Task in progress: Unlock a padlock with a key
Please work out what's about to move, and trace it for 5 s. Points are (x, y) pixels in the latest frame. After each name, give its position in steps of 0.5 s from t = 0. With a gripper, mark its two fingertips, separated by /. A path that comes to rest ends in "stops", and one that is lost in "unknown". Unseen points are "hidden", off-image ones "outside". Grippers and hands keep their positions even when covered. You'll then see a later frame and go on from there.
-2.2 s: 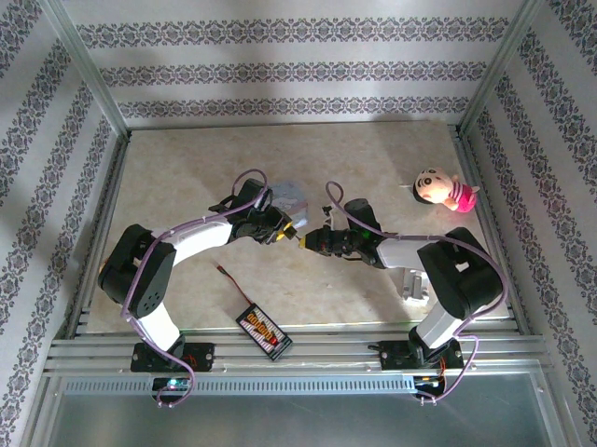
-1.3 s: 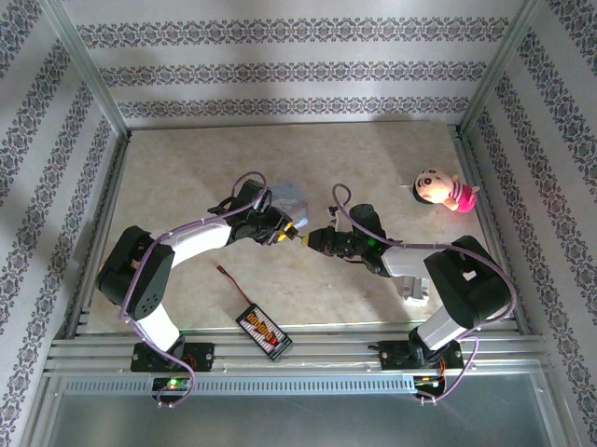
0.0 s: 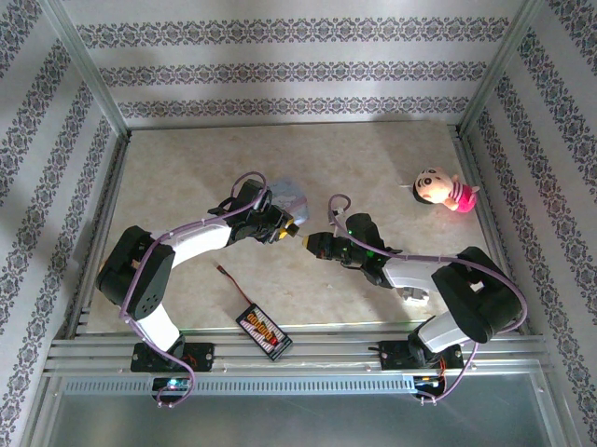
robot's right gripper: (304, 240)/(304, 240) (304, 239)/(304, 239) (304, 238)/(304, 238) (304, 237)/(304, 237) (303, 237)/(303, 237) (299, 238)/(299, 238) (295, 237)/(295, 237) (295, 239)/(295, 239) (294, 236)/(294, 237) (294, 231)/(294, 232) (294, 231)/(294, 231)

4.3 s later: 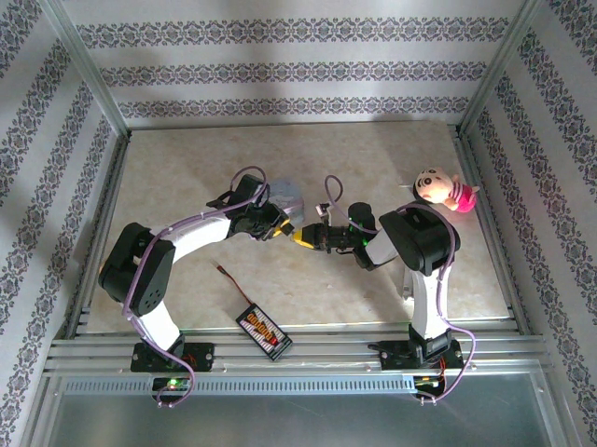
light blue tin box: (272, 206) (272, 204) (272, 203) (273, 200) (274, 197) (273, 196) (270, 195) stops
small dark padlock: (286, 228) (287, 226) (287, 224) (287, 219) (287, 213) (287, 210) (285, 210) (283, 210) hidden hidden hidden
small silver key: (293, 234) (293, 232) (294, 230) (293, 224) (293, 217) (292, 213) (289, 213) hidden hidden hidden (287, 229)
robot's left gripper: (284, 227)/(288, 223) (285, 223)/(289, 218) (285, 223)/(289, 219) (297, 231)/(297, 230) (277, 232)/(291, 216) (245, 207)/(271, 190) (231, 219)/(259, 202) (230, 225)/(257, 208) (245, 225)/(265, 211) (275, 226)/(291, 217) (281, 218)/(296, 210)
robot's right gripper: (294, 235)/(294, 235) (295, 230)/(295, 230) (294, 230)/(294, 230) (298, 213)/(299, 220) (308, 225)/(312, 230) (302, 213)/(318, 209) (288, 215)/(305, 207) (279, 217)/(292, 211) (284, 223)/(297, 221) (306, 211)/(317, 211) (315, 219)/(326, 220)

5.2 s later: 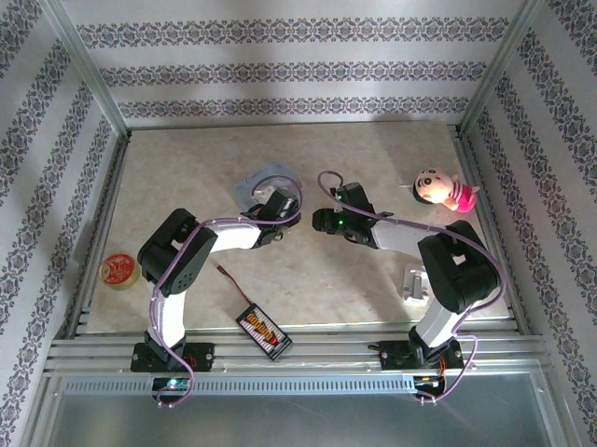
robot's left gripper: (281, 216)/(294, 209) (284, 213)/(290, 210) (286, 212)/(289, 211) (290, 218)/(292, 216) (291, 219)/(293, 217) (291, 219)/(293, 217) (291, 220)/(293, 218) (290, 218)/(292, 216) (289, 217)/(290, 214) (283, 229)/(292, 218) (256, 220)/(278, 200)
robot's right gripper: (315, 219)/(327, 220) (314, 227)/(326, 227) (310, 231)/(320, 230) (301, 230)/(308, 228) (295, 237)/(303, 233) (290, 235)/(299, 230) (291, 234)/(297, 230) (294, 229)/(294, 229) (293, 227)/(293, 227) (304, 232)/(304, 232) (295, 223)/(301, 226)

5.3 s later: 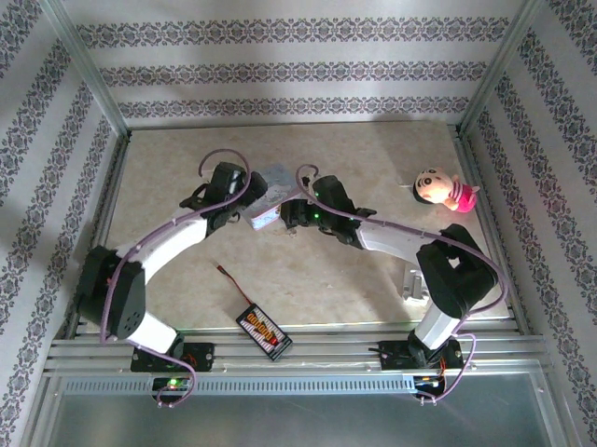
small dark padlock: hidden hidden hidden hidden (285, 210) (284, 210) (283, 209) (283, 208) (286, 205) (303, 203) (326, 204)
small silver key: (291, 230) hidden hidden hidden (287, 223) (286, 223) (285, 221) (283, 220) (285, 217) (300, 215) (322, 215)
robot's left gripper: (234, 202)/(259, 183) (224, 198)/(251, 184) (222, 196)/(250, 183) (222, 196)/(250, 183) (222, 206)/(247, 189) (223, 215)/(246, 195) (224, 215)/(247, 195) (224, 215)/(247, 195) (224, 215)/(247, 195) (224, 215)/(247, 195) (233, 206)/(248, 194)
robot's right gripper: (283, 208)/(298, 208) (286, 232)/(305, 225) (283, 228)/(300, 220) (289, 223)/(295, 220) (289, 220)/(296, 219) (289, 217)/(295, 218) (283, 213)/(287, 214) (282, 210)/(285, 211) (289, 205)/(290, 206) (303, 208)/(304, 209) (332, 218)/(333, 218)

